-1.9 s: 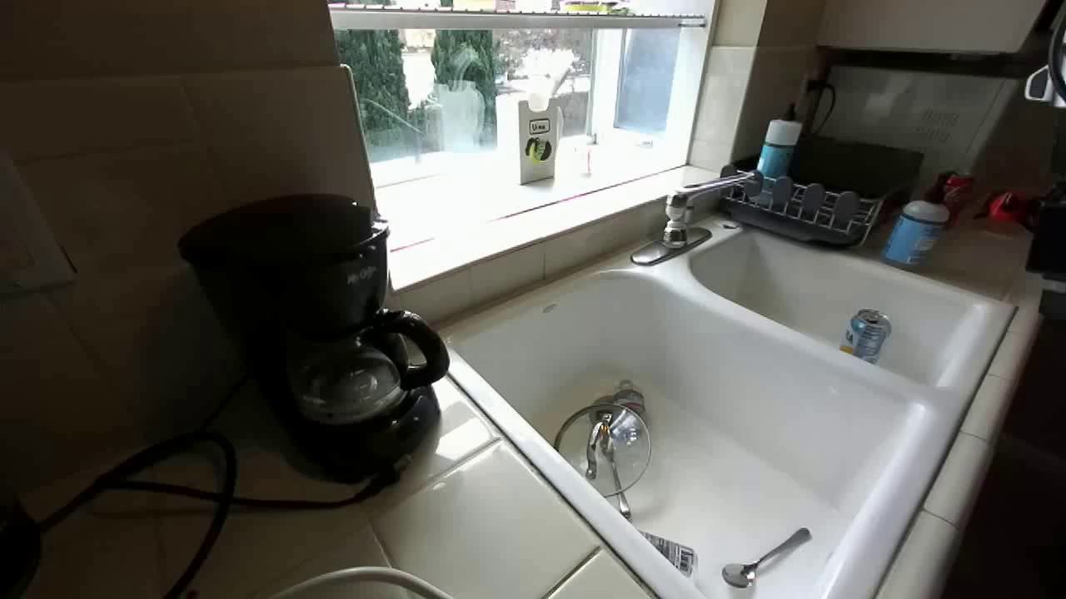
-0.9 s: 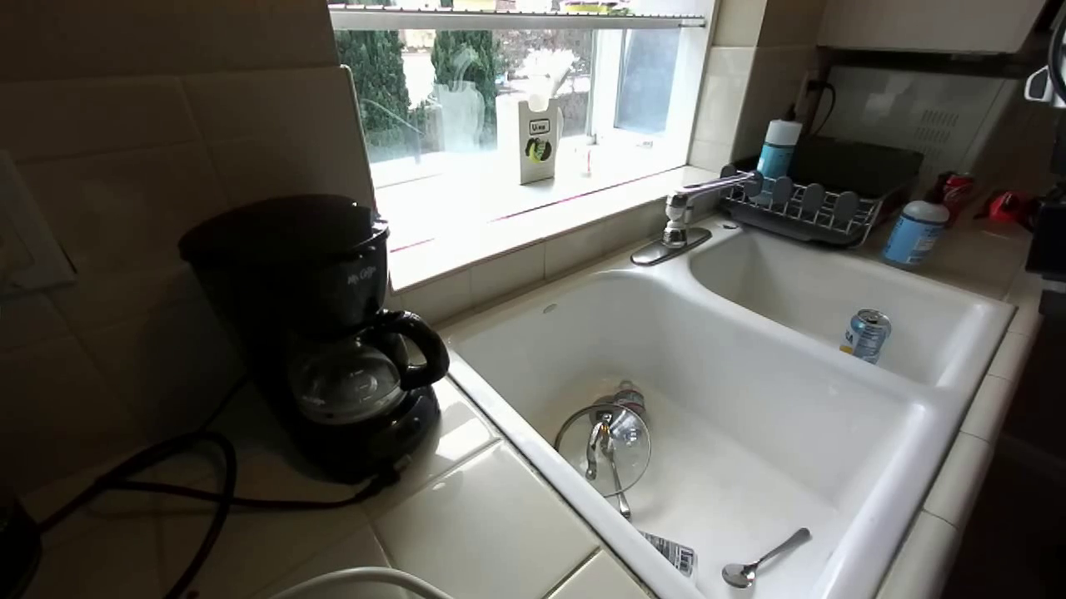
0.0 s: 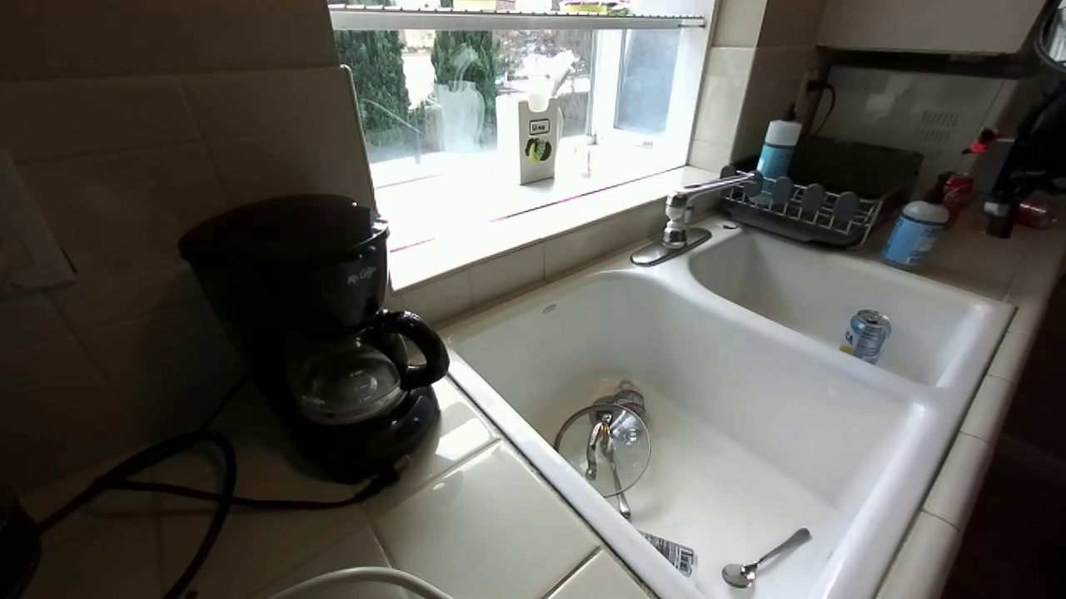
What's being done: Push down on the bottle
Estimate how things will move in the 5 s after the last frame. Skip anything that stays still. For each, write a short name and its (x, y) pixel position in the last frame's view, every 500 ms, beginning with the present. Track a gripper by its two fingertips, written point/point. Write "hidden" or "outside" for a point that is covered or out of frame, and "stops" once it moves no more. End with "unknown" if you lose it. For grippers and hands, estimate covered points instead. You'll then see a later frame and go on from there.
gripper: outside/(1002, 240) (1052, 171)/(967, 161) (1016, 122)/(948, 103) (1018, 116)/(951, 97) (1009, 106)/(944, 91) (948, 139)/(900, 134) (934, 152)/(918, 150) (934, 147)/(934, 147) (936, 156)/(935, 156) (942, 165)/(941, 165) (947, 168)/(947, 168)

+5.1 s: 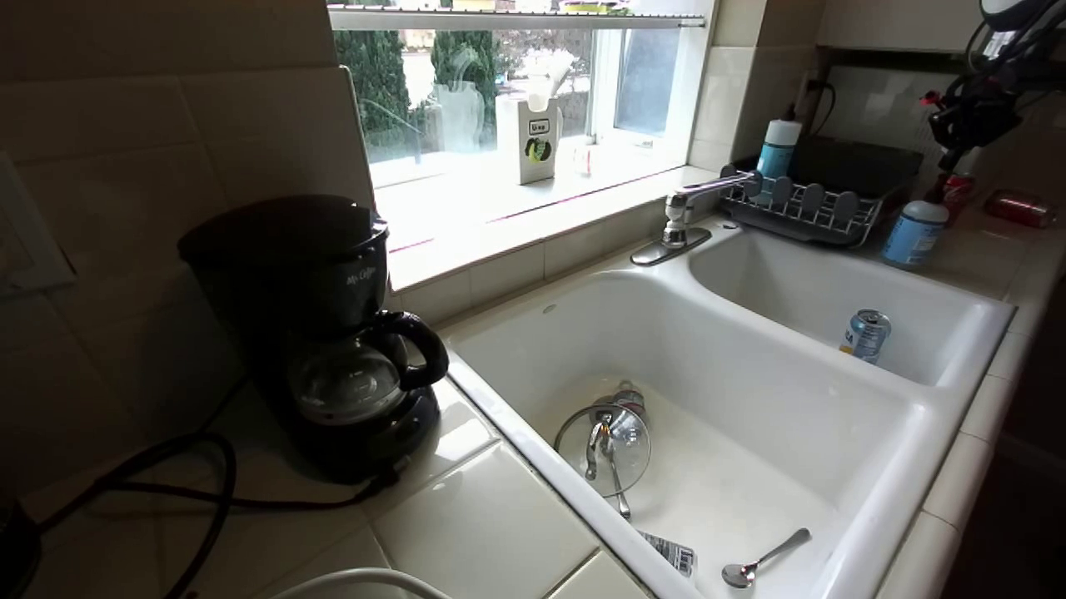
gripper: (947, 169)/(946, 169) (946, 172)/(946, 172) (946, 175)/(945, 175) (944, 180)/(943, 181) (943, 181)/(943, 181) (946, 175)/(945, 175) (951, 164)/(951, 164) (963, 147)/(947, 145) (961, 130)/(914, 121) (963, 122)/(903, 111) (963, 122)/(903, 112)

